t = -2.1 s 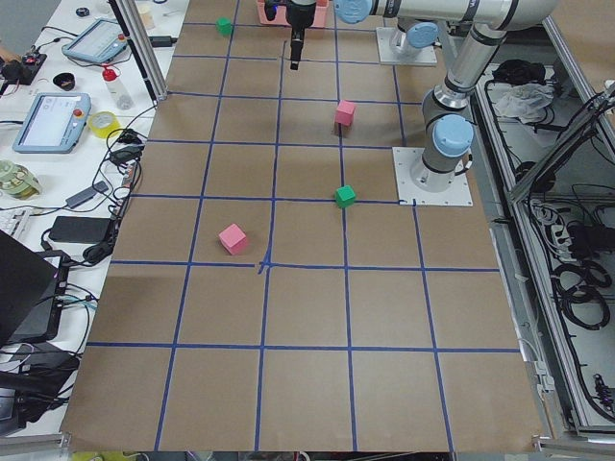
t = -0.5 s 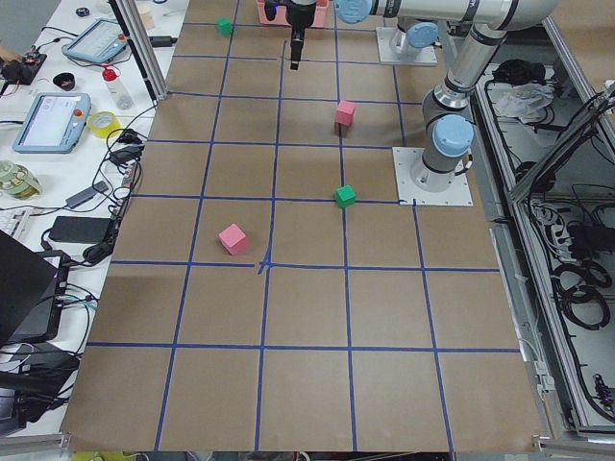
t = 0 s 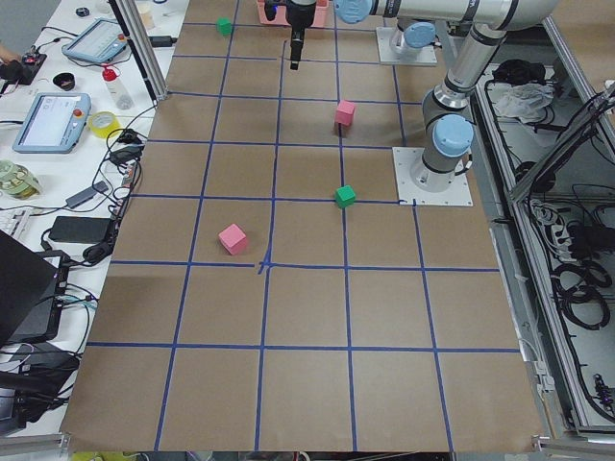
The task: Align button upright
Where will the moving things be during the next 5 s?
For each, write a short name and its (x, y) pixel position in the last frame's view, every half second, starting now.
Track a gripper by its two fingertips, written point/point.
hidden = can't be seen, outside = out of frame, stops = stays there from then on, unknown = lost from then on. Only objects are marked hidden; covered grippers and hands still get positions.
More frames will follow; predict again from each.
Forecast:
robot's right gripper: outside outside outside outside (289, 3)/outside (291, 11)/outside (292, 14)/(296, 4) (294, 16)/(296, 9) (292, 9)/(294, 4) outside outside

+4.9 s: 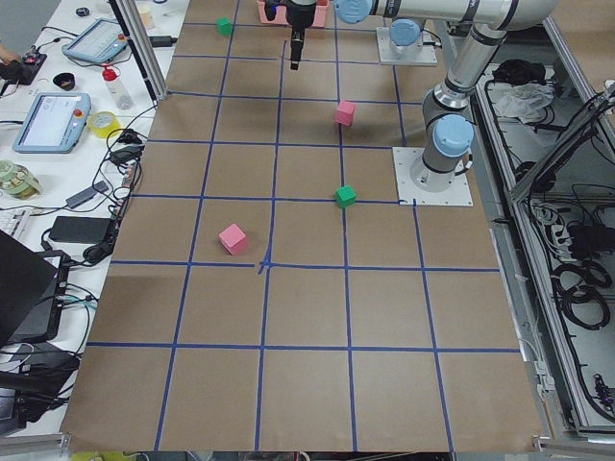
yellow-capped push button: hidden hidden (253, 61) (255, 76) (257, 91) (258, 95) stops
robot's left gripper: (294, 71)/(296, 52) (294, 71)/(296, 52) (294, 70)/(296, 52) (294, 71)/(296, 52) (294, 71)/(296, 52) (294, 71)/(296, 52) (294, 71)/(296, 52) (294, 71)/(296, 52) (294, 71)/(296, 52) (295, 78)/(296, 59) (290, 88)/(289, 70)
robot's right gripper: outside (262, 24)/(263, 18) (255, 67)/(256, 61) (255, 88)/(256, 83) (260, 99)/(261, 94) (263, 102)/(263, 97) (261, 104)/(261, 99) (260, 101)/(259, 91) (267, 71)/(266, 57) (282, 19)/(282, 6) outside

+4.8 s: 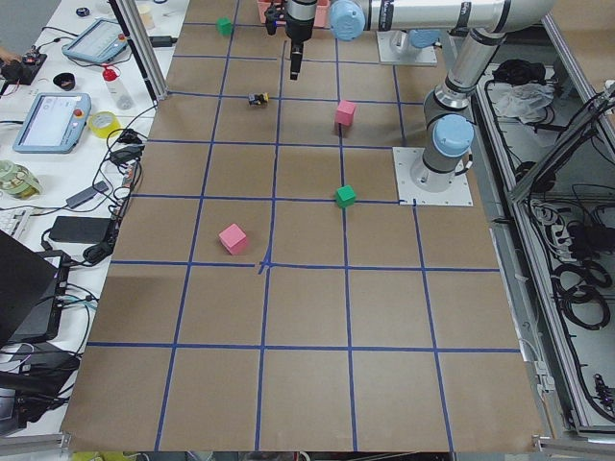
yellow-capped push button: (258, 99) (258, 99) (258, 99) (258, 99) (258, 99) (258, 99) (258, 99) (258, 96) (258, 92) (259, 89) (268, 86)
robot's left gripper: (292, 82)/(292, 64) (287, 97)/(285, 80) (285, 100)/(284, 83) (281, 104)/(281, 87) (271, 104)/(271, 89) (267, 106)/(266, 91) (264, 106)/(263, 93) (263, 104)/(263, 96) (263, 97)/(262, 89) (266, 93)/(265, 85) (277, 88)/(275, 80)

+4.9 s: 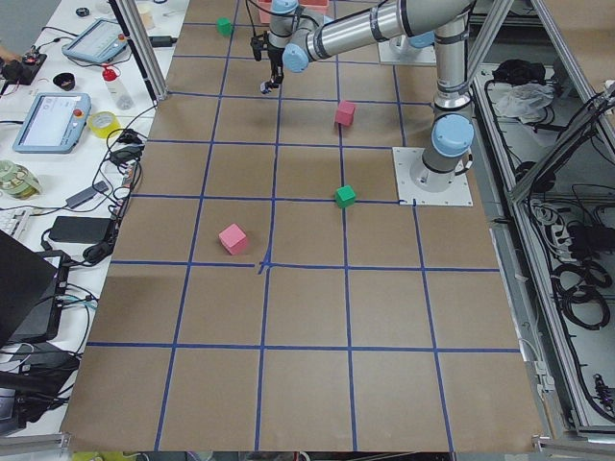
yellow-capped push button: (267, 86) (272, 87) (278, 87) (282, 88) stops
robot's left gripper: (275, 89)/(273, 81) (288, 85)/(283, 78) (291, 83)/(284, 77) (288, 83)/(280, 78) (287, 85)/(280, 80) (289, 88)/(280, 82) (288, 89)/(273, 76) (282, 97)/(273, 79) (285, 89)/(286, 70) (273, 73)/(280, 55) (276, 68)/(284, 51)

